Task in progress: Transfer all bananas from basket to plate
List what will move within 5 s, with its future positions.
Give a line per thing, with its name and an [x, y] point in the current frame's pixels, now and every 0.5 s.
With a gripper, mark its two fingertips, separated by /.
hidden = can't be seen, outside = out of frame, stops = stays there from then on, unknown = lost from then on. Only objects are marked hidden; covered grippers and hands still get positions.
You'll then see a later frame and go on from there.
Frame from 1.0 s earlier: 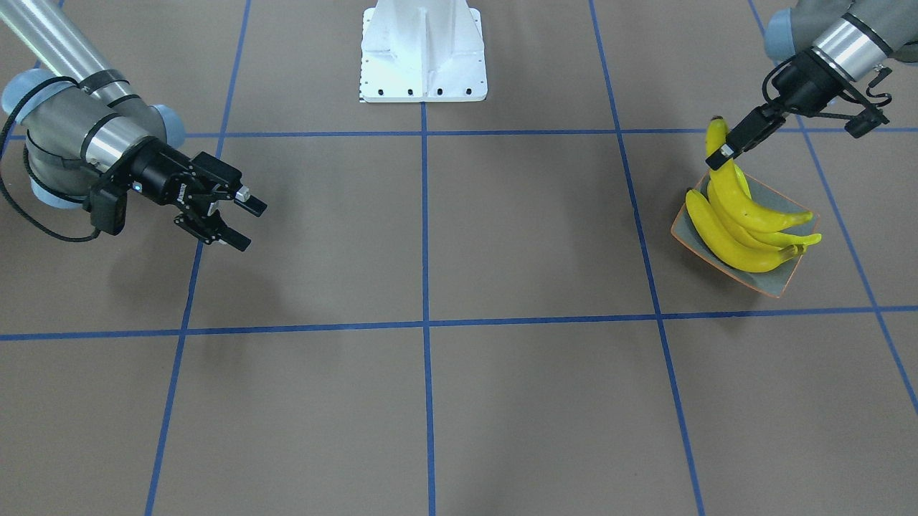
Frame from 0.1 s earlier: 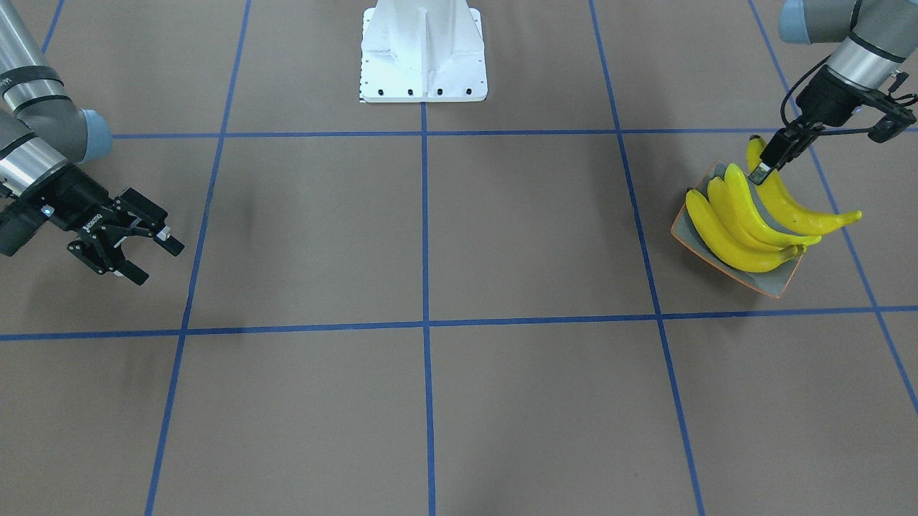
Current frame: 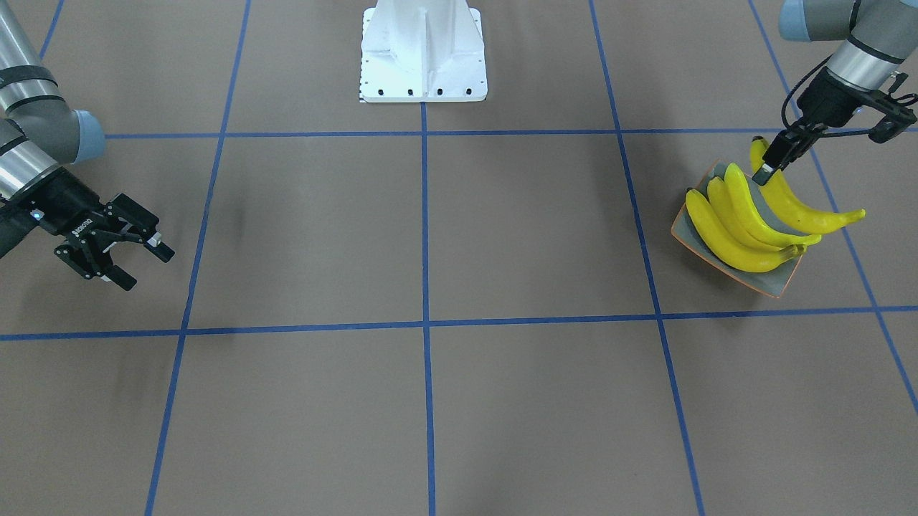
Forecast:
yellow banana: [792, 199] [798, 196] [804, 192] [807, 191] [798, 200] [788, 209] [781, 213] [768, 211] stops
robot's left gripper: [767, 179]/[757, 183] [784, 168]/[774, 173] [788, 165]/[776, 172] [785, 169]/[774, 176] [776, 179]/[765, 187] [768, 187]/[756, 195] [764, 191]/[751, 199] [778, 177]/[747, 189] [807, 174]/[771, 179] [874, 185]/[825, 183] outside/[869, 199]
robot's right gripper: [171, 260]/[135, 287] [151, 273]/[110, 298] [118, 285]/[73, 307] [64, 294]/[11, 317] [46, 292]/outside [40, 290]/outside [34, 288]/outside [8, 286]/outside outside outside outside

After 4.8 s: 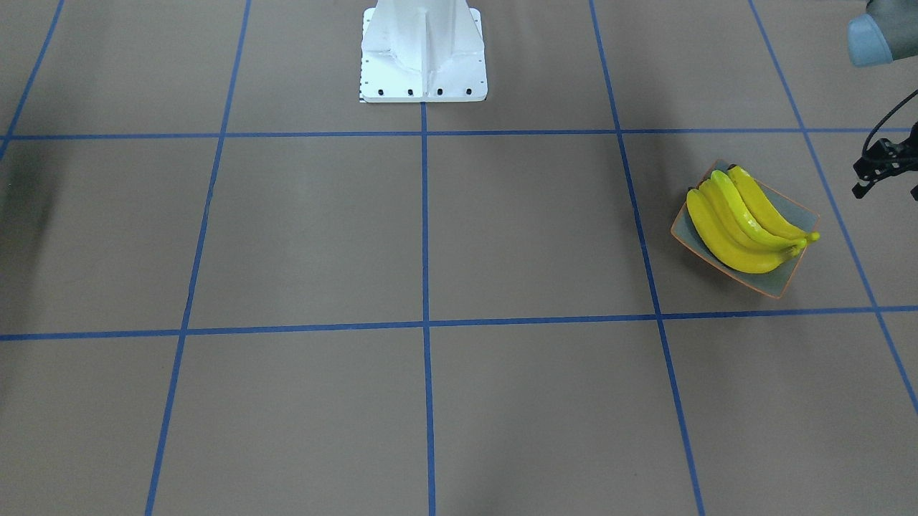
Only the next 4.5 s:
robot's left gripper: [911, 198]/[856, 195] outside/[889, 202] outside/[898, 207] outside/[881, 203] outside/[878, 206] outside/[887, 218] outside/[911, 217] outside outside outside

